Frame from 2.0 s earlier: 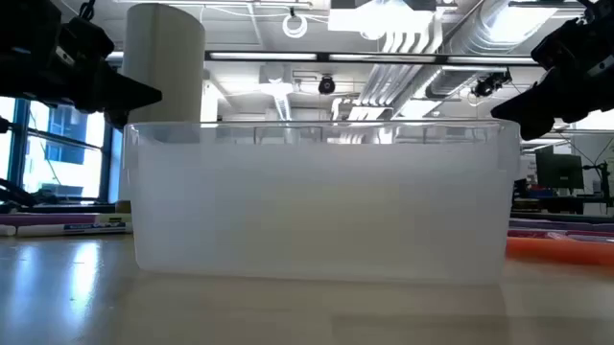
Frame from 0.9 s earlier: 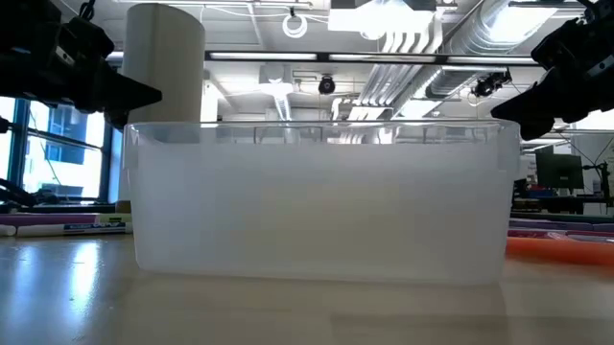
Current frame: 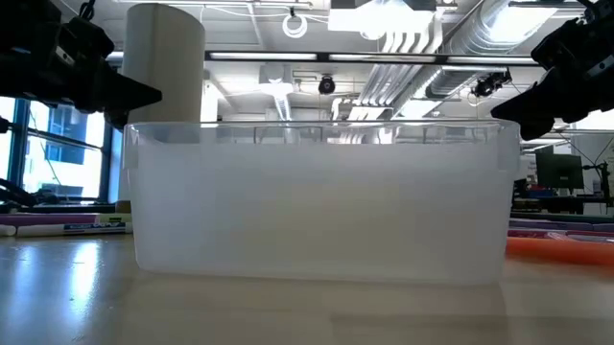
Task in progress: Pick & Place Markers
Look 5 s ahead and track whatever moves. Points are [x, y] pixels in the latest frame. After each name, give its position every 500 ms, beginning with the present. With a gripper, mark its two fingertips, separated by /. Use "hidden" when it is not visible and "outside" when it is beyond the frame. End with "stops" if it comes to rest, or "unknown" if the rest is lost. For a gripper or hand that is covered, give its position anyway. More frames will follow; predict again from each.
robot's left gripper: [158, 96]/[158, 96] [158, 96]/[158, 96] [158, 95]/[158, 95] [162, 96]/[162, 96] [162, 97]/[162, 96] [162, 97]/[162, 97] [162, 97]/[162, 97] [162, 96]/[162, 96] [167, 70]/[167, 70] [176, 103]/[176, 103] [181, 162]/[182, 158]

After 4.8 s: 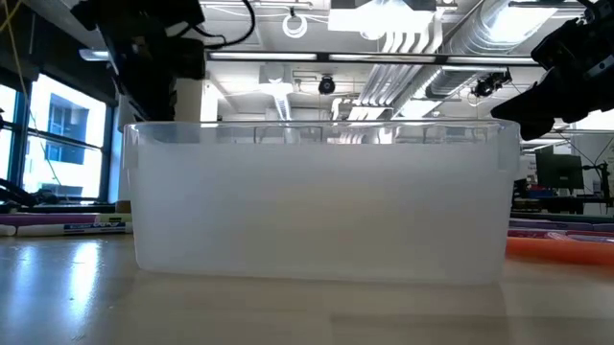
light green marker: [84, 219] [84, 219] [84, 219] [83, 217] [80, 212] [109, 172] [240, 126] hidden hidden hidden hidden
robot's left gripper: [178, 139]/[178, 138] [176, 193]/[178, 185] [140, 201]/[136, 201] [125, 231]/[117, 236] [128, 234]/[125, 236] [172, 178]/[171, 178] [296, 94]/[298, 92] [335, 145]/[337, 145] [334, 181]/[336, 182] [338, 147]/[342, 146] [358, 88]/[358, 88]

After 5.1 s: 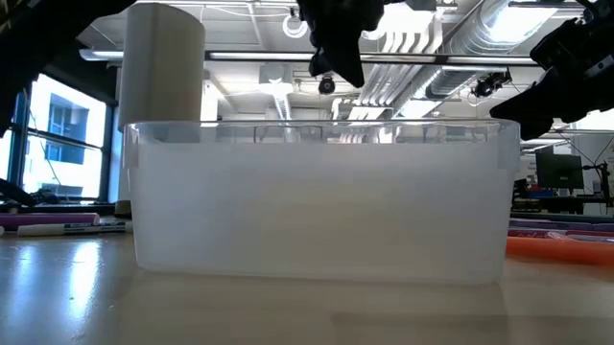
robot's left gripper: [359, 85]/[360, 84] [367, 56]/[367, 56] [323, 81]/[323, 81] [200, 109]/[200, 109] [161, 83]/[161, 83] [160, 68]/[160, 68] [168, 80]/[168, 80] [163, 72]/[163, 72] [154, 83]/[154, 83] stops
robot's right gripper: [492, 115]/[492, 115] [481, 96]/[481, 97] [463, 71]/[463, 71] [399, 81]/[399, 81] [429, 129]/[431, 129] [465, 186]/[476, 184] [479, 194]/[491, 192] [469, 196]/[481, 195] [473, 216]/[486, 215] [501, 240]/[506, 239] [417, 142]/[420, 142]

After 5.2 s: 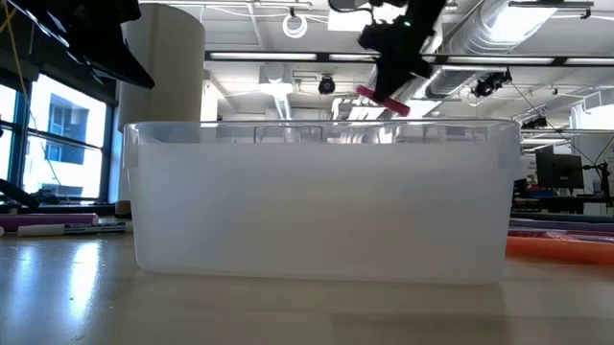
white marker with dark label: [78, 229] [78, 229] [78, 229] [78, 229] [78, 229] [77, 227] [71, 219] [66, 211] hidden hidden hidden
robot's left gripper: [154, 83]/[154, 83] [154, 83]/[154, 83] [157, 94]/[155, 89] [171, 114]/[171, 109] [160, 181]/[159, 178] [160, 219]/[164, 216] [152, 244]/[153, 247] [146, 241]/[147, 242] [183, 140]/[183, 139] [324, 99]/[325, 98] [345, 148]/[347, 146]
robot's right gripper: [372, 102]/[374, 102] [311, 167]/[312, 167] [322, 167]/[330, 166] [363, 53]/[369, 57] [424, 39]/[429, 48] [461, 42]/[463, 53] [466, 36]/[466, 46] [467, 36]/[467, 46] [467, 36]/[467, 46] [466, 33]/[466, 43] [477, 23]/[475, 34]

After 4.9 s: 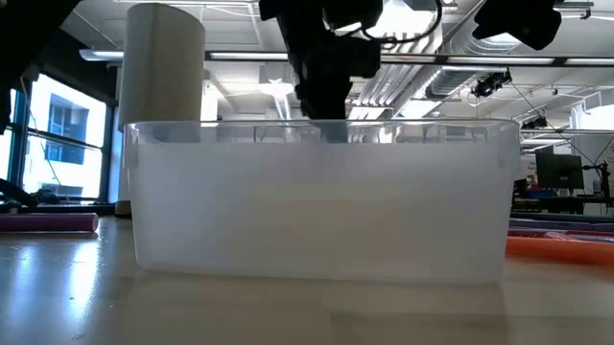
dark purple marker: [581, 237] [581, 237] [581, 237] [581, 237] [581, 237] [581, 237] [589, 212] [444, 72] [352, 106] [349, 248] hidden
robot's left gripper: [341, 150]/[343, 149] [340, 132]/[343, 129] [292, 70]/[292, 70] [197, 86]/[197, 86] [176, 72]/[176, 72] [164, 78]/[163, 78] [168, 72]/[168, 72] [169, 71]/[169, 71] [163, 68]/[163, 68] [153, 68]/[153, 68] [165, 79]/[159, 69]
robot's right gripper: [476, 24]/[475, 36] [485, 40]/[485, 50] [482, 59]/[482, 60] [534, 97]/[534, 97] [577, 189]/[595, 188] outside [612, 223]/outside [401, 20]/[403, 24] [382, 116]/[383, 120] [370, 144]/[376, 156] [377, 59]/[377, 61]

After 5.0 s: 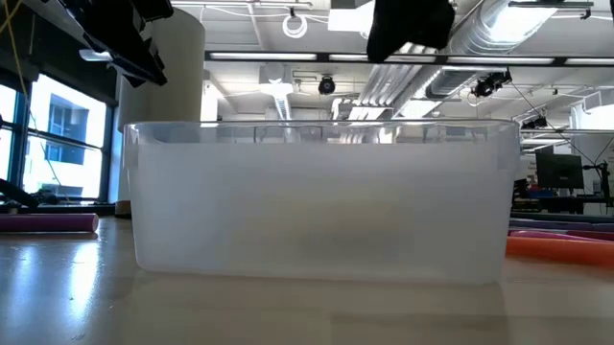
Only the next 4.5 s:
magenta marker: [40, 222] [40, 222] [40, 222] [36, 223] [39, 216] [59, 196] [217, 98] hidden hidden hidden
robot's left gripper: [165, 79]/[159, 69] [140, 119]/[147, 107] [71, 152]/[87, 145] [65, 190]/[52, 187] [51, 237]/[34, 241] [87, 211]/[82, 213] [256, 83]/[258, 81] [315, 134]/[317, 134] [322, 165]/[325, 166] [316, 142]/[320, 141]
robot's right gripper: [377, 59]/[377, 61] [461, 93]/[461, 93] [502, 81]/[502, 81] [503, 69]/[503, 69] [488, 62]/[488, 62] [488, 62]/[488, 62] [491, 71]/[491, 71] [481, 86]/[481, 86] [468, 85]/[468, 85] [468, 85]/[468, 85]

